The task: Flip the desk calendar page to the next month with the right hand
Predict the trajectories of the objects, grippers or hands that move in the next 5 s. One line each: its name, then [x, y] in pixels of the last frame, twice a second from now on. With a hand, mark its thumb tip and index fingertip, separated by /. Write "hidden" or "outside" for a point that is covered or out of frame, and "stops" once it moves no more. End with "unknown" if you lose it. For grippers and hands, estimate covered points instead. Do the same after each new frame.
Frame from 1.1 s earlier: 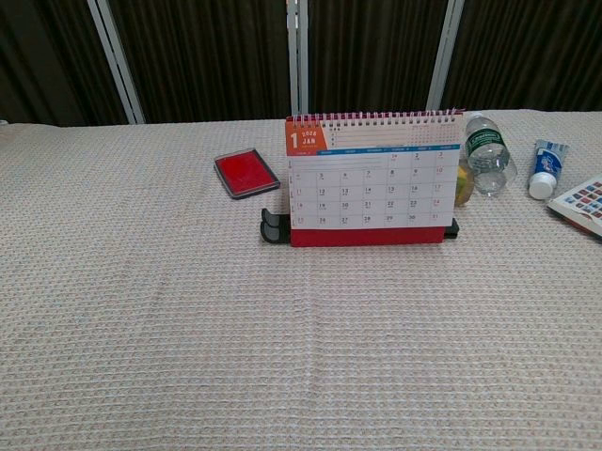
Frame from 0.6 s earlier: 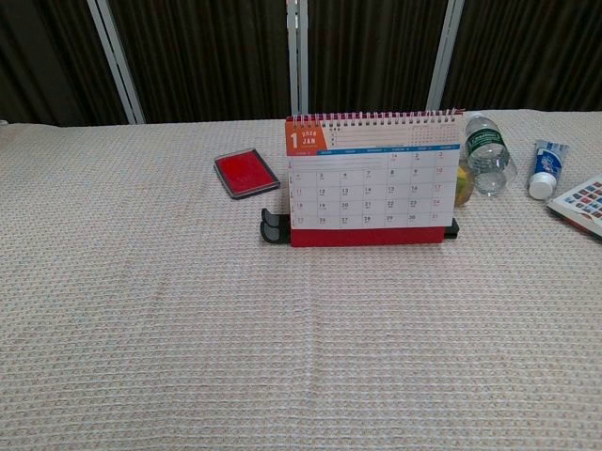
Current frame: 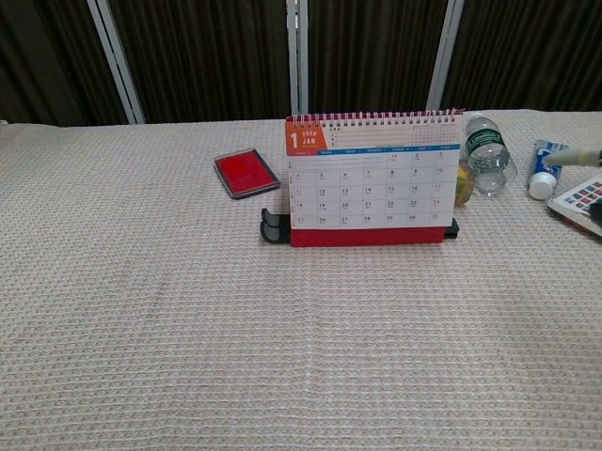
spiral desk calendar with red base: [373, 179] [373, 179] [373, 179] [373, 178] [371, 175] [369, 166] [368, 141] [367, 129] [369, 134] [369, 175] [369, 178]
right robot hand: [544, 160]/[590, 210] [447, 207]/[464, 236] [426, 226]/[434, 250] [431, 222]/[438, 241] [424, 210]/[430, 230] [408, 167]/[417, 191] [420, 85]/[424, 115] [433, 36]/[433, 65] [435, 17]/[437, 41] [460, 2]/[464, 5] [506, 8]/[515, 19]

